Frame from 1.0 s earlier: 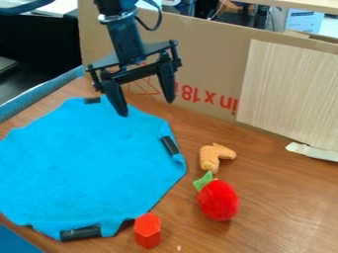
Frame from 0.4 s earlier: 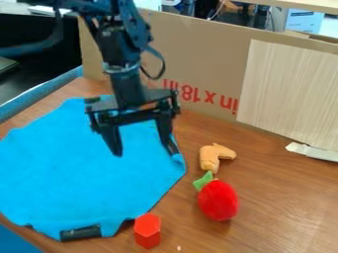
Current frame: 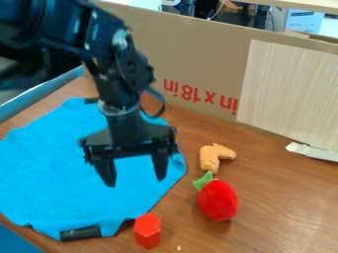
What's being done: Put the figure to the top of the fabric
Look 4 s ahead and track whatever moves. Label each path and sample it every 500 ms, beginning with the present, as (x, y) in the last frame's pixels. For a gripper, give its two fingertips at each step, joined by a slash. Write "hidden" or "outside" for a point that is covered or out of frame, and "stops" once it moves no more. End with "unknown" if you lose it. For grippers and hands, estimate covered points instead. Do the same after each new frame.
red hexagonal block: (147, 231) (147, 231) (147, 232) (135, 226) (113, 215) (94, 203) (87, 195) (87, 199) (87, 199)
black robot gripper: (111, 186)/(161, 180) (113, 210)/(163, 206) (116, 234)/(165, 231) (108, 239)/(154, 236) (94, 232)/(135, 227) (80, 224)/(116, 216) (72, 216)/(107, 206) (68, 220)/(106, 209) (66, 220)/(110, 208)

